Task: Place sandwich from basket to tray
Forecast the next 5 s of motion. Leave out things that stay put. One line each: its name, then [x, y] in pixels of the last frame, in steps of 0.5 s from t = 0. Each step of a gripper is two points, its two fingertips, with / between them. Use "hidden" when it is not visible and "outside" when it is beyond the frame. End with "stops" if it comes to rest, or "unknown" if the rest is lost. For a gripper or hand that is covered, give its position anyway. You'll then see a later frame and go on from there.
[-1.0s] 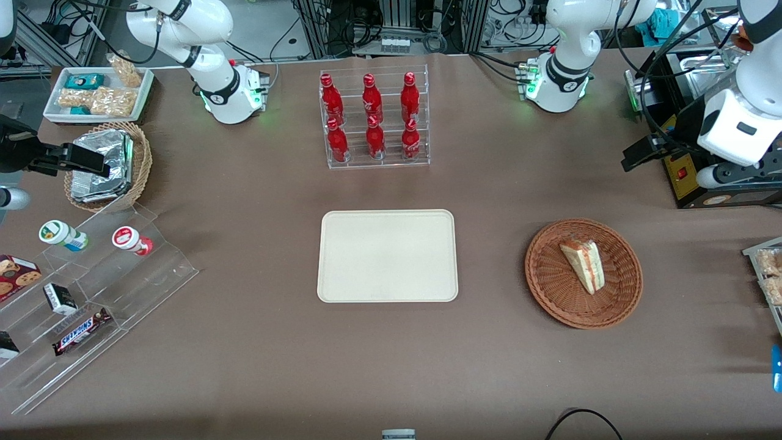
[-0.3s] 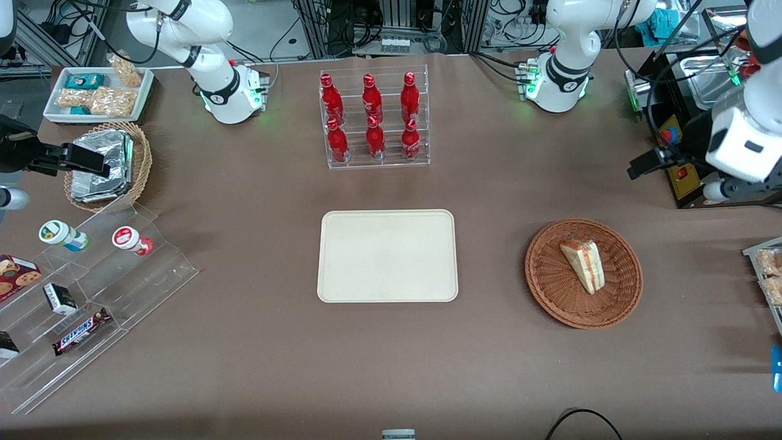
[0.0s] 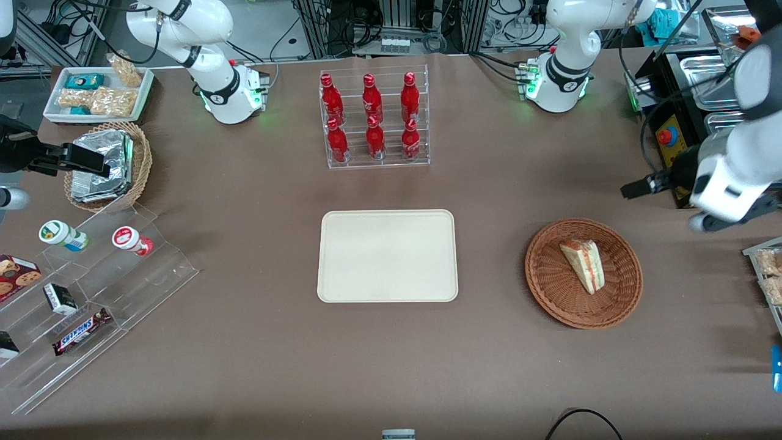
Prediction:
triangular sandwich: [584, 264] [584, 264] [584, 264] [584, 264] [584, 264] [583, 266] [526, 261] [447, 256] [403, 259] [390, 261] [389, 262]
gripper: [624, 193]/[664, 180] [598, 238]/[629, 222] [589, 251]/[615, 231] [583, 266]/[605, 243] [571, 266]/[592, 245] [576, 261]/[585, 251] [549, 257]/[553, 254] [440, 236]/[446, 235] [399, 247]/[404, 246] [382, 250]/[393, 248] [384, 265]/[418, 256]

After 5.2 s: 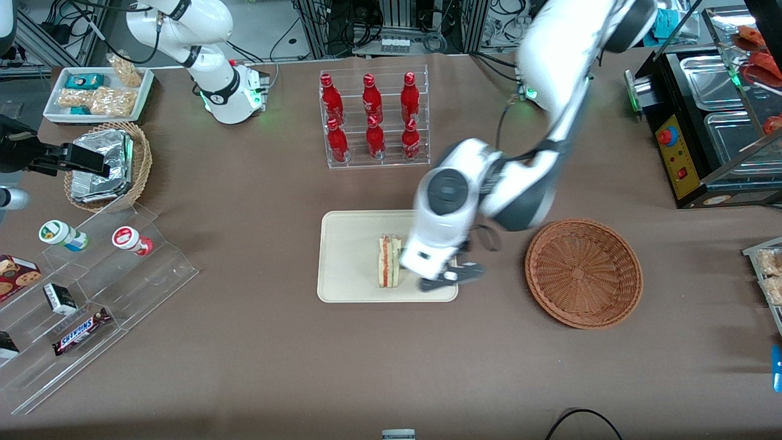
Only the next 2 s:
gripper: [416, 266]/[452, 256] [557, 234]/[600, 224] [668, 176]/[713, 166] [658, 152]/[707, 145] [659, 154]/[707, 146]

